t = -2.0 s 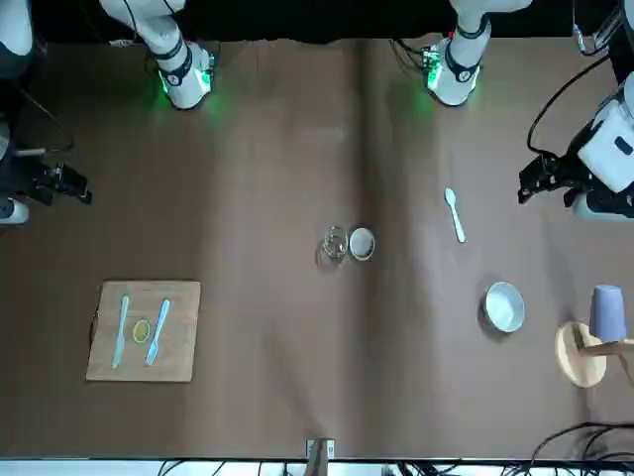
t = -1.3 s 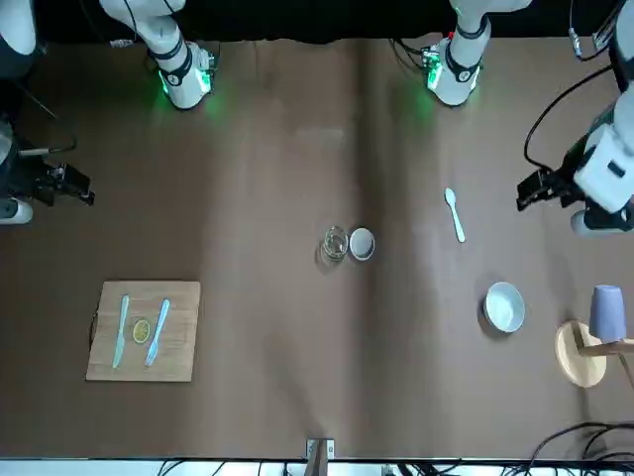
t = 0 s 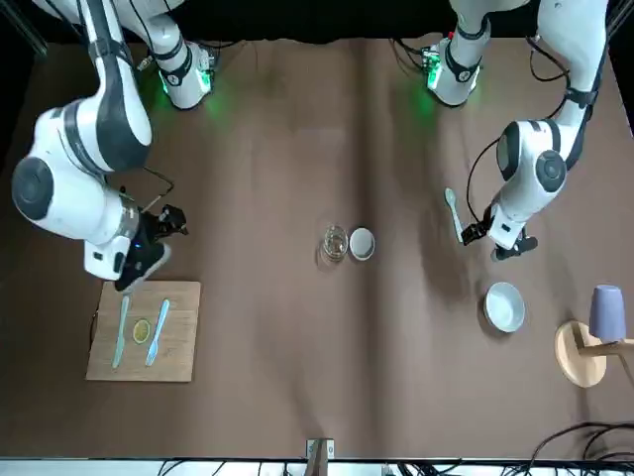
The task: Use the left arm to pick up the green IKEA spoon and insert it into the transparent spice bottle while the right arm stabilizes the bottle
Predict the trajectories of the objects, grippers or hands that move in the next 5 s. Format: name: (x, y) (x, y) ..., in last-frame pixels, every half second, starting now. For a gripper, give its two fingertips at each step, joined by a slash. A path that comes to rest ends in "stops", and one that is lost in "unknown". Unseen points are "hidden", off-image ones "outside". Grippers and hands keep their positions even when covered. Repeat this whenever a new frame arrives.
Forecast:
light green plastic spoon: (455, 214) (455, 214) (455, 214) (449, 213) (451, 210) (451, 216) (452, 222) (437, 221) (420, 222) (414, 223) (407, 223)
left gripper: (186, 232)/(161, 248) (218, 224)/(207, 248) (250, 216)/(252, 248) (283, 213)/(292, 250) (297, 220)/(302, 257) (307, 227)/(310, 262) (314, 233)/(315, 268) (319, 232)/(319, 268) (325, 228)/(324, 263) (328, 225)/(327, 261) (331, 224)/(330, 259)
right gripper: (464, 242)/(493, 252) (459, 240)/(484, 249) (454, 238)/(475, 245) (454, 235)/(463, 238) (455, 234)/(462, 237) (455, 239)/(462, 242) (454, 244)/(461, 247) (440, 245)/(447, 248) (425, 245)/(432, 248) (420, 245)/(427, 248) (410, 242)/(416, 246)

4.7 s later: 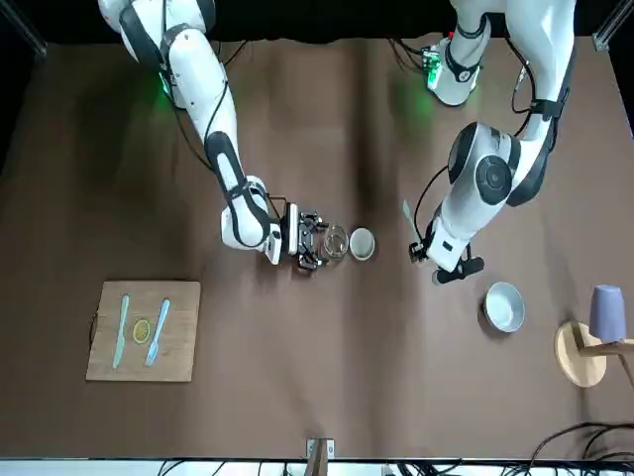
light green plastic spoon: (413, 223) (404, 223) (396, 223) (386, 223) (367, 228) (348, 233) (339, 235) stops
right gripper: (419, 245)/(426, 248) (405, 241)/(411, 245) (391, 237)/(396, 243) (377, 233)/(380, 240) (356, 234)/(358, 241) (335, 236)/(336, 243) (327, 237)/(327, 244) (330, 235)/(330, 242) stops

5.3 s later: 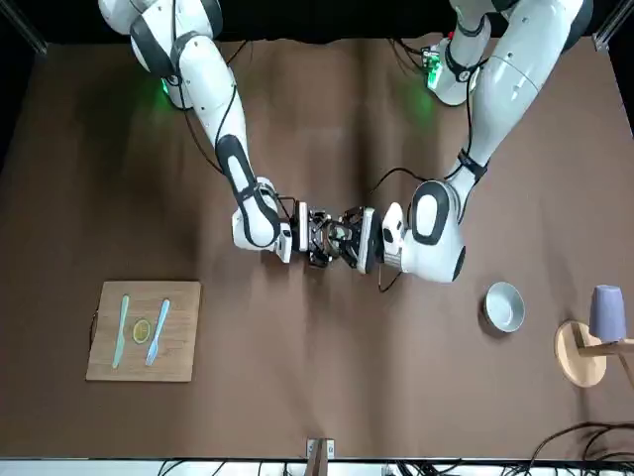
left gripper: (337, 222)/(336, 254) (336, 222)/(336, 255) (332, 225)/(331, 261) (314, 231)/(316, 266) (287, 234)/(290, 271) (256, 245)/(255, 282) (226, 256)/(219, 292) (195, 259)/(182, 293) (165, 248)/(140, 272) (135, 231)/(100, 244) (103, 213)/(61, 218)
right gripper: (332, 225)/(329, 247) (337, 210)/(331, 257) (356, 212)/(353, 258) (406, 205)/(416, 253) (446, 201)/(468, 244) (470, 210)/(496, 242) (493, 219)/(524, 239) (510, 226)/(546, 237) (514, 228)/(554, 234) (520, 224)/(564, 226) (528, 217)/(572, 215)

